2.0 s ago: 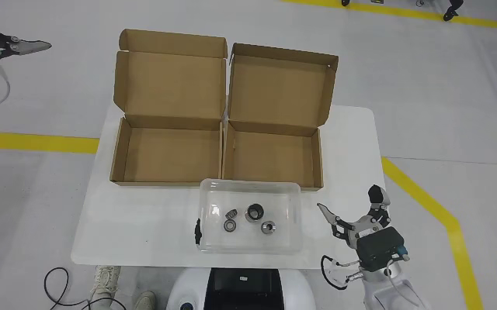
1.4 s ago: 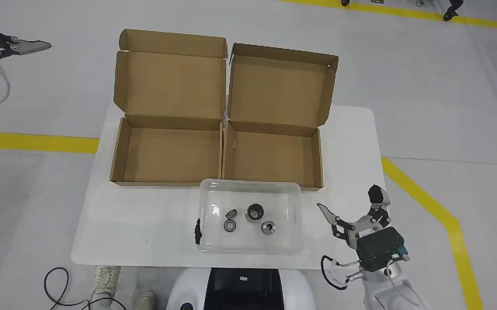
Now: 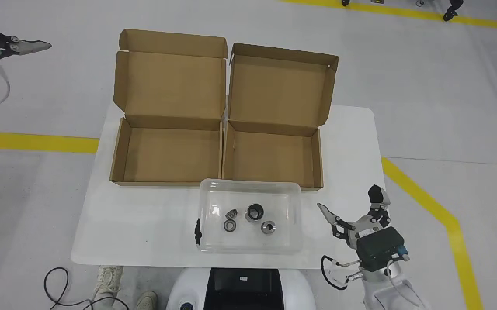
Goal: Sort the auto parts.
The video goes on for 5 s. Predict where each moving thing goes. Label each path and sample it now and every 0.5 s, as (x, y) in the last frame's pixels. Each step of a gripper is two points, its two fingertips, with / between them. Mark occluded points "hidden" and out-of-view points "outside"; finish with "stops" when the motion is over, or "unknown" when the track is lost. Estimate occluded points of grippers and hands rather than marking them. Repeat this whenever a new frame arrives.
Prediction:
large splined metal sleeve: (255, 212) (255, 212) (255, 212) (255, 212) (255, 212) (255, 212) (255, 212) (255, 212) (255, 212) (251, 209) (237, 194)
robot's right gripper: (317, 206)/(376, 184) (298, 206)/(350, 176) (263, 220)/(299, 176) (257, 226)/(289, 179) (247, 243)/(259, 190) (248, 239)/(257, 191) (247, 231)/(254, 197) (249, 235)/(257, 197) (247, 231)/(253, 200) (244, 220)/(247, 205) (231, 206)/(235, 189)

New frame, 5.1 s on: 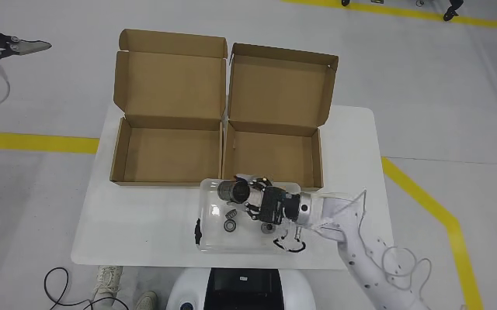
large splined metal sleeve: (234, 191) (238, 165) (242, 140) (245, 130) (242, 132) (239, 140) (241, 150) (247, 153) (248, 154) stops
robot's right gripper: (228, 202)/(233, 183) (219, 181)/(224, 156) (242, 151)/(253, 120) (243, 152)/(256, 117) (240, 151)/(252, 119) (227, 156)/(236, 131) (233, 161)/(240, 142) (241, 164)/(247, 149) (239, 158)/(246, 146) stops

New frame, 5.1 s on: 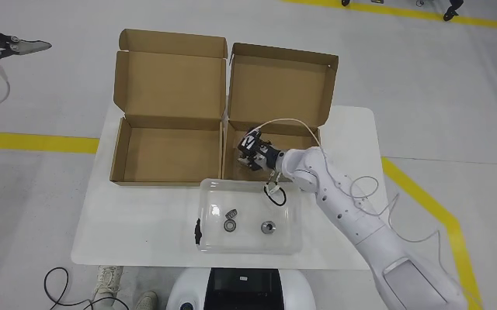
small splined metal sleeve: (268, 227) (268, 227) (268, 227) hidden hidden hidden hidden hidden (246, 176) (244, 156) (242, 143)
robot's right gripper: (238, 162)/(252, 142) (230, 168)/(248, 134) (224, 209)/(230, 170) (241, 232)/(245, 205) (256, 236)/(260, 212) (263, 243)/(267, 219) (264, 236)/(266, 229) (255, 215)/(257, 207) (239, 184)/(242, 175) (242, 165)/(246, 154) (243, 157)/(248, 143)

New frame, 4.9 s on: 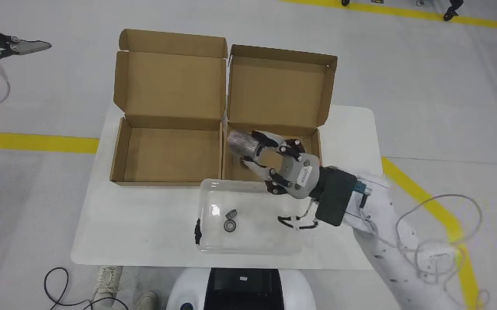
small splined metal sleeve: (245, 145) (230, 135) (244, 140) (257, 146) (265, 153) (270, 158) (272, 158) (272, 158) hidden (272, 158) (272, 158)
robot's right gripper: (244, 159)/(249, 145) (230, 152)/(236, 136) (234, 151)/(240, 139) (255, 152)/(260, 144) (261, 156)/(266, 150) (265, 160)/(269, 155) (266, 158)/(270, 154) (261, 161)/(277, 146) (246, 168)/(261, 142) (229, 222)/(230, 196) (232, 227)/(233, 206)

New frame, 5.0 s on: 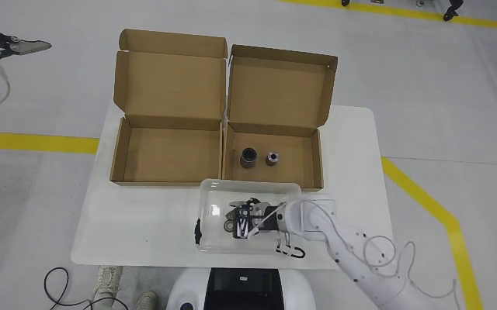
small tapered roller bearing: (231, 214) (231, 214) hidden hidden (223, 189) (222, 157) (220, 131) (214, 129) (206, 138) (198, 146) (194, 152)
robot's right gripper: (232, 227)/(233, 206) (232, 225)/(233, 205) (229, 220)/(229, 209) (226, 210)/(226, 209) (223, 195)/(223, 194) (221, 164)/(221, 163) (224, 138)/(225, 137) (216, 139)/(216, 138) (213, 148)/(213, 146) (200, 155)/(201, 154) (192, 158)/(192, 157)

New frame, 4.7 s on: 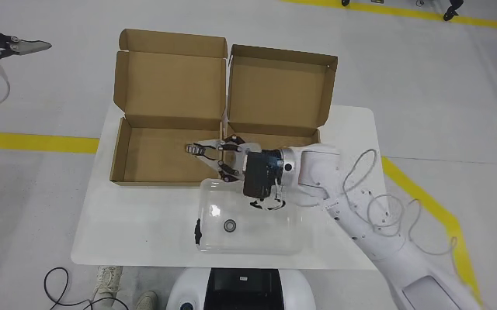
small tapered roller bearing: (195, 150) (193, 154) (193, 156) (193, 155) hidden (200, 164) stops
robot's right gripper: (195, 156)/(195, 155) (191, 159)/(191, 158) (189, 162)/(189, 162) (192, 161)/(192, 161) (193, 164)/(193, 164) (190, 168)/(195, 148) (177, 166)/(180, 145) (179, 182)/(181, 158) (200, 210)/(201, 184) (218, 231)/(217, 206) (225, 233)/(223, 217)

